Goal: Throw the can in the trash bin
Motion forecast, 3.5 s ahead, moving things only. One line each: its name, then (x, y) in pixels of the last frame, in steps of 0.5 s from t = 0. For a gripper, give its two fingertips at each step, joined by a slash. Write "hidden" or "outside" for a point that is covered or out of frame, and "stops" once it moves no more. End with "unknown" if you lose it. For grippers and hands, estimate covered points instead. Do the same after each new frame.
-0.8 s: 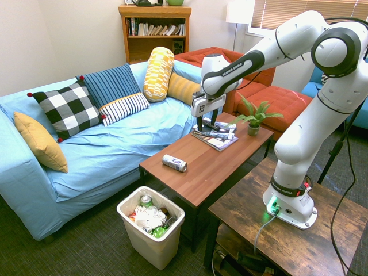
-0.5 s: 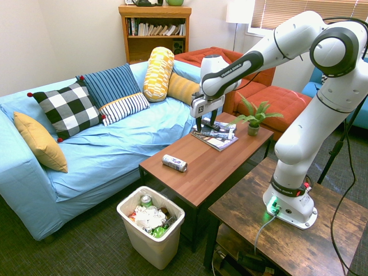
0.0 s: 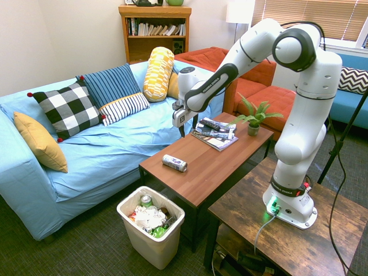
silver drink can: (175, 163) (175, 163) (175, 163) (175, 163) (175, 163) (169, 173) (163, 184) (157, 193)
robot gripper: (183, 137)/(194, 129) (180, 152)/(189, 143) (176, 167)/(185, 158) (175, 170)/(183, 161) (177, 170)/(182, 163) (170, 180)/(175, 173) (164, 190)/(168, 183) (158, 200)/(162, 193)

